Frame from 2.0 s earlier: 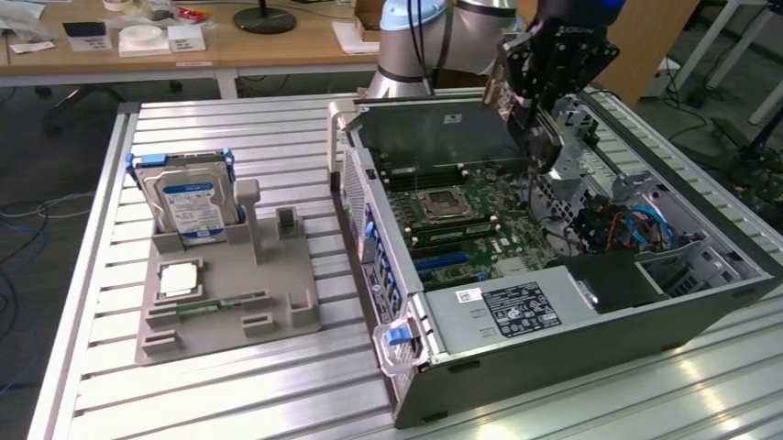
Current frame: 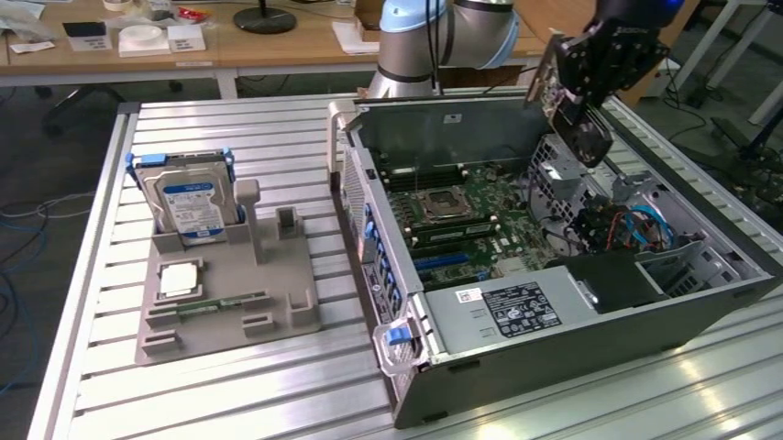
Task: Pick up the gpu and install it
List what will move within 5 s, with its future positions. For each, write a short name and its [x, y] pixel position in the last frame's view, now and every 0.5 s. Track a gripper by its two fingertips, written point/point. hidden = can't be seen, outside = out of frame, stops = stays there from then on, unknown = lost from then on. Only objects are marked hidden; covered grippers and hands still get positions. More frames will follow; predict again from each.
gripper: [584, 117]/[572, 118] [587, 117]/[575, 118] [587, 117]/[575, 118] [584, 122]/[572, 123] [581, 128]/[569, 129] stops

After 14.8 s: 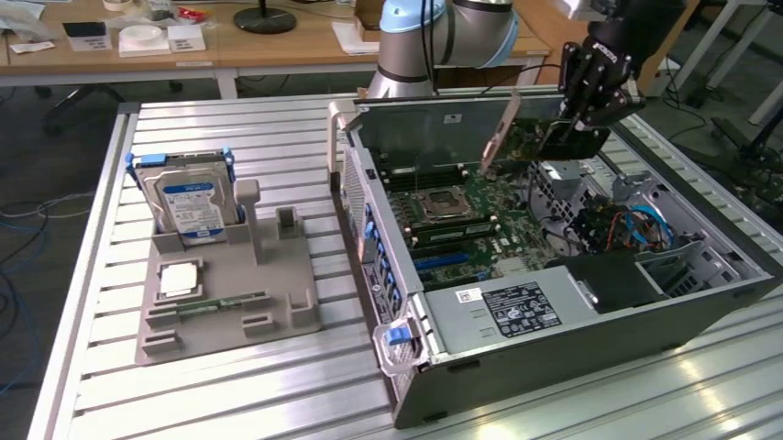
graphics card: [548, 139] [549, 140] [549, 141] [549, 142] [548, 142] [543, 143] [536, 145] [528, 145] [520, 146] stops
gripper: [562, 132]/[568, 141] [563, 133]/[570, 141] [563, 134]/[570, 142] [564, 134]/[570, 143] [563, 134]/[570, 143] [559, 135]/[565, 144] [553, 136]/[560, 144] [546, 137]/[552, 145] [538, 138]/[544, 146] stops

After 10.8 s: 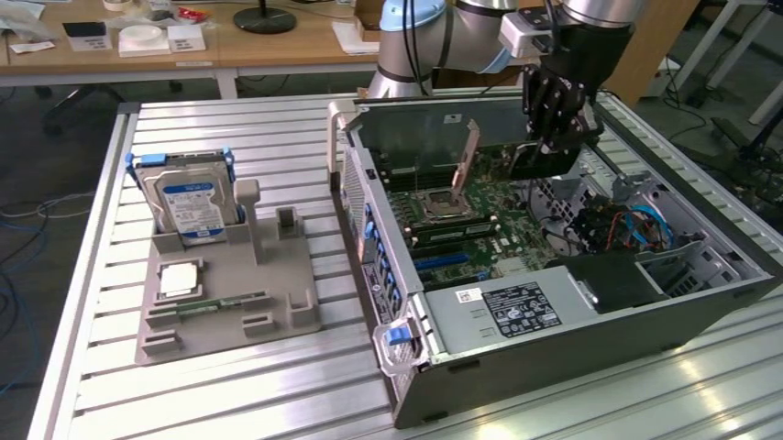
graphics card: [515, 163] [515, 164] [514, 166] [514, 167] [513, 168] [513, 169] [511, 172] [509, 177] [507, 182] [504, 189] [500, 196]
gripper: [531, 153]/[537, 162] [530, 155]/[536, 164] [529, 157]/[535, 167] [529, 158]/[535, 167] [529, 158]/[535, 167] [528, 159]/[534, 168] [527, 162]/[533, 172] [524, 166]/[530, 175] [522, 172]/[528, 181] [519, 179]/[525, 188] [516, 185]/[521, 194]

